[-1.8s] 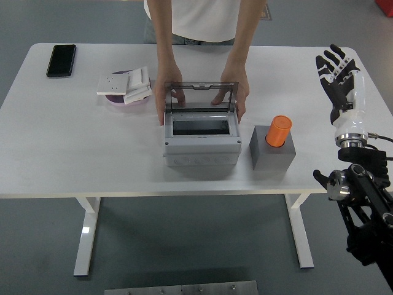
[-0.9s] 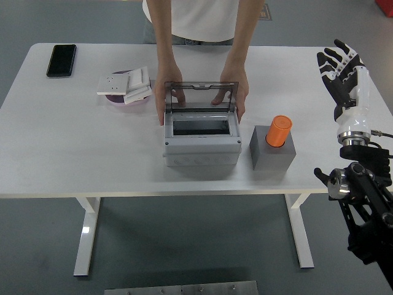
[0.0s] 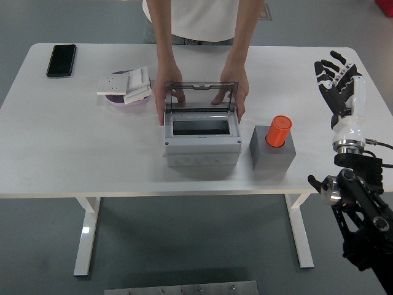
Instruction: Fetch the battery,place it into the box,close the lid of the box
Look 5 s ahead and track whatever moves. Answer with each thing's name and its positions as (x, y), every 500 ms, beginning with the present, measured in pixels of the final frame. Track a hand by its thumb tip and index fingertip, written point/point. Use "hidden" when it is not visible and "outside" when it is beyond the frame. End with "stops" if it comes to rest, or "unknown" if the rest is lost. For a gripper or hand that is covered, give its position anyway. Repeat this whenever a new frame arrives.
black and white robot hand: (317, 63)/(332, 52) (300, 76)/(314, 66) (284, 89)/(297, 79) (274, 100)/(288, 89) (266, 110)/(280, 98) (260, 119)/(278, 101) (261, 125)/(278, 104) (263, 125)/(280, 104) (267, 123)/(274, 111) (268, 120)/(270, 114) (268, 119)/(268, 114)

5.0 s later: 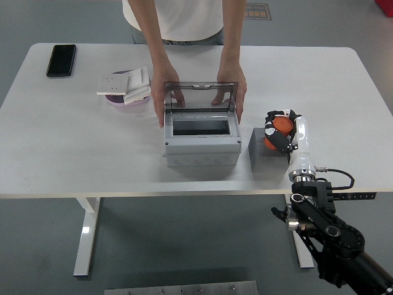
orange cylindrical battery: (278, 133) (276, 132) (276, 119) (260, 109) (229, 115) (208, 125) (204, 130) (204, 123) (205, 118) stops
black and white robot hand: (268, 119)/(268, 114) (266, 117)/(266, 111) (263, 104)/(262, 96) (243, 98)/(240, 91) (212, 116)/(207, 108) (192, 131)/(186, 125) (189, 136)/(183, 132) (189, 130)/(182, 123) (189, 122)/(183, 117) (189, 119)/(184, 114) (188, 119)/(182, 111)

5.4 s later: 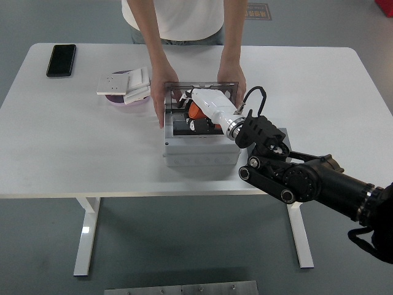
orange cylindrical battery: (205, 115) (205, 127) (205, 127) (205, 126) (208, 128) (212, 130) stops
transparent box lid: (201, 96) (201, 96) (201, 96) (201, 96) (201, 96) (201, 96) (201, 96) (201, 98) (201, 102) (201, 105) (201, 109)
black and white robot hand: (187, 120)/(179, 106) (182, 119)/(176, 105) (181, 111)/(173, 92) (183, 92)/(175, 71) (180, 71)/(183, 56) (176, 66)/(187, 59) (182, 73)/(193, 69) (179, 84)/(190, 79) (174, 100)/(185, 92) (169, 107)/(182, 99) (167, 112)/(180, 105)
human hand on the right: (214, 103)/(239, 122) (214, 103)/(239, 122) (234, 102)/(252, 118) (242, 108)/(246, 120) (225, 110)/(225, 124) (223, 98)/(238, 117) (217, 104)/(238, 118) (217, 105)/(240, 116) stops

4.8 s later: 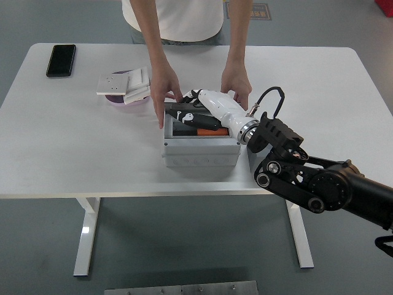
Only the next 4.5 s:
transparent box lid: (201, 107) (201, 111) (201, 123) stops
black and white robot hand: (166, 111)/(181, 103) (169, 115)/(180, 108) (168, 123)/(180, 117) (176, 113)/(187, 108) (214, 63)/(223, 61) (279, 46)/(274, 52) (325, 46)/(315, 54) (335, 49)/(323, 57) (334, 53)/(323, 60) (330, 55)/(319, 62)

